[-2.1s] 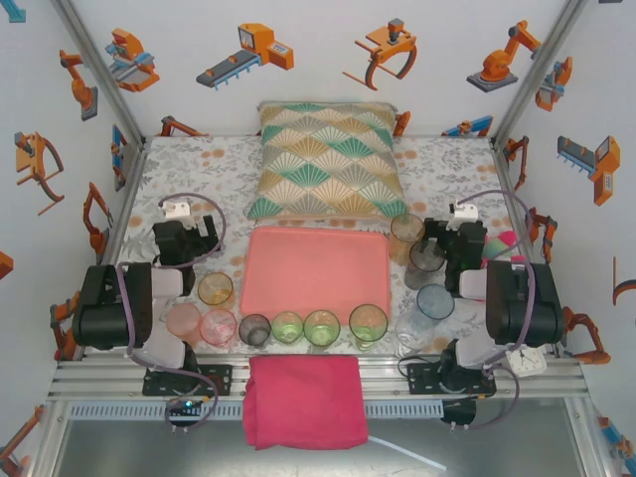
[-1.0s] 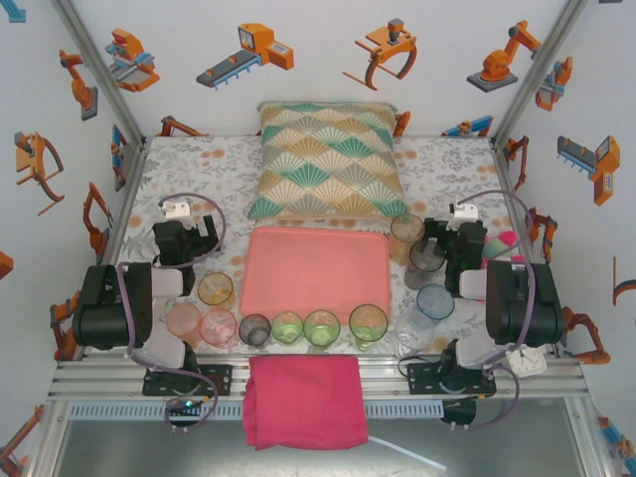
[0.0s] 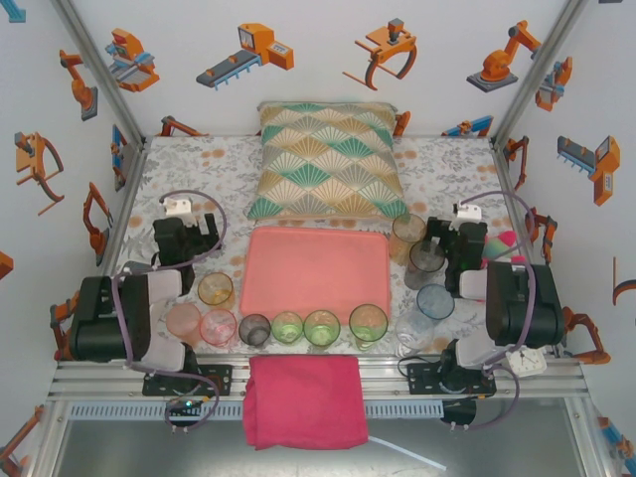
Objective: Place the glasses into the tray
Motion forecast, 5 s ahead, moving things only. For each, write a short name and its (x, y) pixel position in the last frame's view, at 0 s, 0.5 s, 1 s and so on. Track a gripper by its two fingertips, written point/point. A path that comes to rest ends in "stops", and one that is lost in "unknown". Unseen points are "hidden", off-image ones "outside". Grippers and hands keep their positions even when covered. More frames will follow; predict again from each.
robot's left gripper: (178, 223)/(211, 220) (166, 213)/(202, 209) (167, 205)/(204, 205) (174, 194)/(213, 202) (170, 211)/(208, 225) (163, 223)/(202, 237) (174, 218)/(211, 232) (180, 208)/(216, 221) (187, 210)/(222, 221) (182, 211)/(218, 223) (182, 212)/(219, 223)
robot's right gripper: (433, 222)/(466, 227) (447, 212)/(482, 219) (471, 193)/(508, 207) (480, 175)/(513, 195) (442, 218)/(473, 230) (428, 227)/(458, 234) (418, 220)/(448, 222) (426, 200)/(451, 205) (424, 213)/(441, 215) (421, 212)/(433, 214) (425, 214)/(434, 214)

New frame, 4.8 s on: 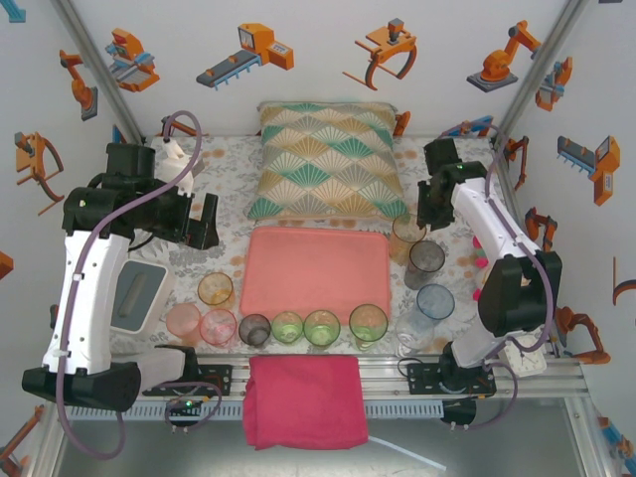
tall amber glass: (406, 238) (408, 237) (410, 231) (411, 221) (415, 211) (411, 196) (395, 197) (381, 213) (376, 222) (374, 229) (374, 232)
robot's left gripper: (182, 211)/(218, 223) (183, 213)/(219, 224) (183, 213)/(219, 224) (182, 213)/(218, 224) (182, 216)/(219, 227) (176, 218)/(214, 229) (176, 216)/(214, 227) (181, 216)/(218, 226) (189, 214)/(224, 224) (195, 215)/(228, 228) (197, 216)/(229, 228)
robot's right gripper: (424, 213)/(435, 214) (425, 216)/(432, 217) (431, 210)/(431, 210) (432, 202)/(432, 202) (436, 192)/(436, 192) (436, 177)/(436, 177) (410, 173)/(410, 173) (400, 194)/(400, 194) (394, 209)/(394, 209) stops

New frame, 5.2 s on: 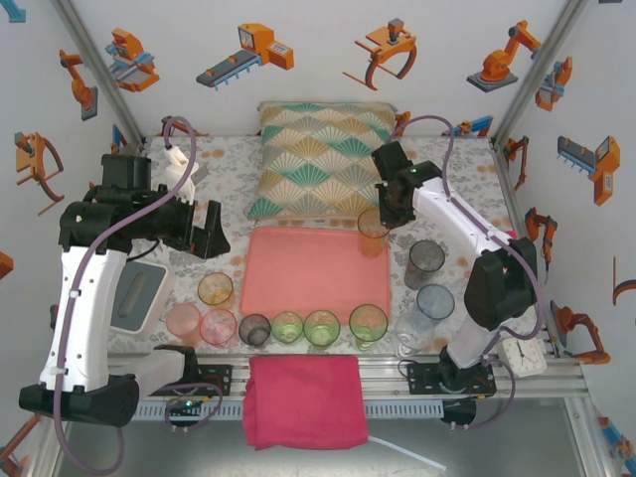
robot's right gripper: (391, 212)/(393, 212) (387, 215)/(400, 215) (401, 196)/(416, 196) (441, 215)/(456, 218) (443, 235)/(457, 239) (443, 244)/(456, 247) (444, 245)/(453, 248) (445, 247)/(450, 249) (448, 247)/(448, 247) (448, 245)/(448, 245) (451, 231)/(451, 231)

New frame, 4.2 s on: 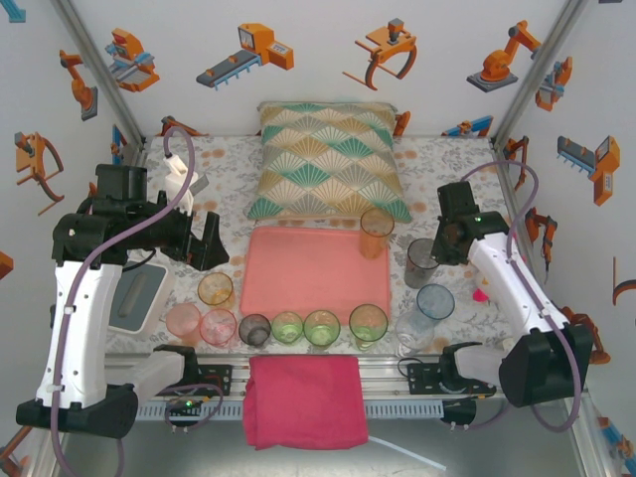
tall dark grey glass: (421, 262) (421, 256) (421, 250) (420, 245) (406, 250) (393, 254) (384, 257) (380, 261) stops
robot's right gripper: (448, 247)/(448, 247) (449, 239)/(449, 239) (451, 229)/(451, 229) (448, 230)/(448, 230) (434, 231)/(434, 231) (419, 235)/(419, 235) (410, 238)/(410, 238) (404, 240)/(404, 240) (401, 244)/(401, 244) stops

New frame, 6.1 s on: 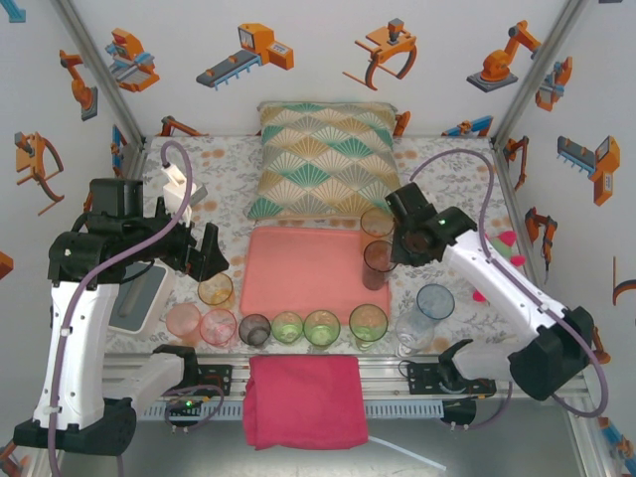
tall green glass: (368, 327) (368, 327) (368, 327) (368, 327) (368, 327) (368, 327) (367, 325) (367, 323) (367, 320) (369, 313) (373, 300)
robot's right gripper: (400, 244)/(410, 246) (386, 252)/(397, 252) (377, 269)/(388, 267) (375, 281)/(388, 278) (374, 289)/(387, 286) (371, 292)/(384, 289) (371, 293)/(380, 290) (376, 290)/(380, 289) (380, 289)/(380, 289) (386, 285)/(386, 285) (390, 271)/(390, 271)

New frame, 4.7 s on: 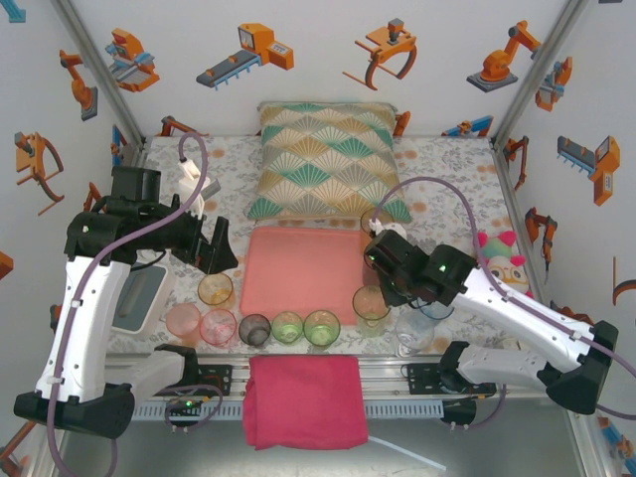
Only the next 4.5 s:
tall green glass: (371, 310) (374, 296) (375, 298) (374, 298) (376, 299) stops
robot's right gripper: (387, 279)/(387, 279) (391, 267)/(391, 267) (392, 272)/(392, 272) (390, 272)/(390, 272) (393, 274)/(393, 274) (393, 274)/(395, 274) (390, 276)/(399, 274) (393, 275)/(406, 272) (397, 267)/(412, 264) (436, 251)/(453, 253)

